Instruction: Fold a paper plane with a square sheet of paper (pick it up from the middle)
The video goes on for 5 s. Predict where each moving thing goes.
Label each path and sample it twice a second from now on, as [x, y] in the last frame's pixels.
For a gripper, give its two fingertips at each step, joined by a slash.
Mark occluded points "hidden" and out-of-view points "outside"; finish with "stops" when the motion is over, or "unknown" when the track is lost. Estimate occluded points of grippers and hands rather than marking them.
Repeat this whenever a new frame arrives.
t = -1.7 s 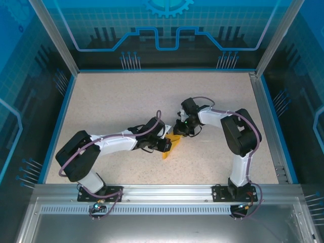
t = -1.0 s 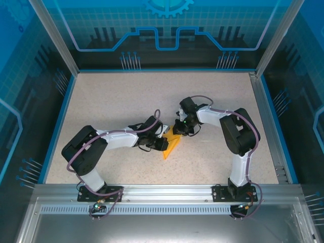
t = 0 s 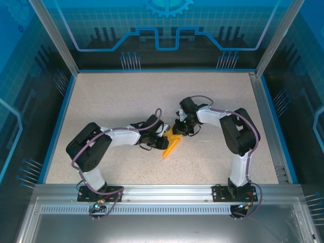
robot's right gripper: [174, 135]/[176, 135] [174, 135]/[176, 135] [177, 133]/[178, 133] [171, 142]/[172, 143] [172, 146]/[173, 146] [172, 143]/[174, 144] [174, 143]/[175, 144] [175, 138]/[177, 139] [177, 139]/[178, 140] [178, 140]/[179, 141] [172, 141]/[173, 142]

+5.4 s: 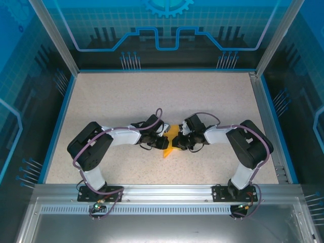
robot's right gripper: [172, 146]/[173, 147] [170, 147]/[171, 148] [170, 149]/[171, 149] [167, 151]/[168, 151] [167, 152]/[169, 153] [165, 155]/[166, 155] [164, 155]/[166, 155] [163, 157]/[164, 158] [162, 156]/[163, 156] [163, 157]/[164, 157] [175, 143]/[176, 143]

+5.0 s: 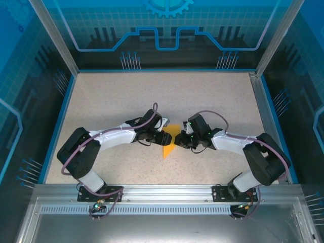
robot's left gripper: [164, 140]/[170, 141] [166, 138]/[169, 138] [170, 146]/[171, 147] [168, 153]/[168, 153] [167, 155]/[167, 155] stops
robot's right gripper: [174, 143]/[176, 143] [170, 142]/[171, 143] [170, 144]/[171, 144] [170, 144]/[171, 144] [170, 143]/[171, 144] [168, 140]/[169, 140] [169, 146]/[170, 147] [173, 140]/[175, 140] [176, 136]/[178, 137] [170, 141]/[172, 141] [170, 145]/[171, 145]

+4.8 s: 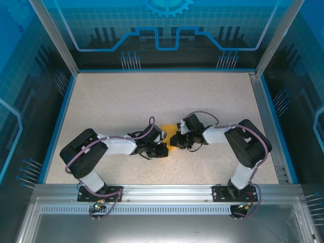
robot's left gripper: [167, 155]/[167, 155] [165, 157]/[165, 157] [162, 160]/[162, 160] [168, 140]/[169, 140] [167, 140]/[168, 140] [167, 140]/[169, 140] [167, 138]/[169, 138] [167, 138]/[169, 138] [167, 140]/[168, 140] [165, 143]/[166, 143] [165, 144]/[166, 143]
robot's right gripper: [170, 145]/[171, 145] [170, 145]/[171, 145] [169, 144]/[171, 145] [176, 132]/[179, 133] [179, 139]/[183, 141] [180, 139]/[185, 141] [179, 137]/[184, 140] [178, 139]/[184, 141] [176, 138]/[181, 140] [174, 138]/[180, 141] [172, 137]/[177, 139]

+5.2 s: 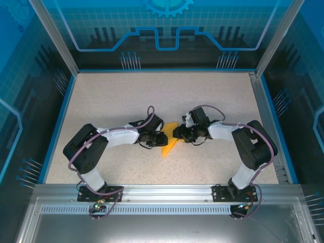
robot's left gripper: [163, 143]/[166, 143] [164, 149]/[171, 150] [165, 148]/[173, 150] [162, 148]/[167, 149] [164, 148]/[165, 148] [162, 148]/[162, 148] [163, 146]/[163, 146] [164, 145]/[164, 145] [163, 146]/[163, 146] stops
robot's right gripper: [172, 137]/[176, 139] [172, 138]/[174, 138] [172, 137]/[173, 138] [171, 136]/[173, 137] [171, 136]/[173, 137] [176, 129]/[180, 131] [173, 135]/[175, 136] [166, 133]/[167, 134] [163, 134]/[165, 135] stops

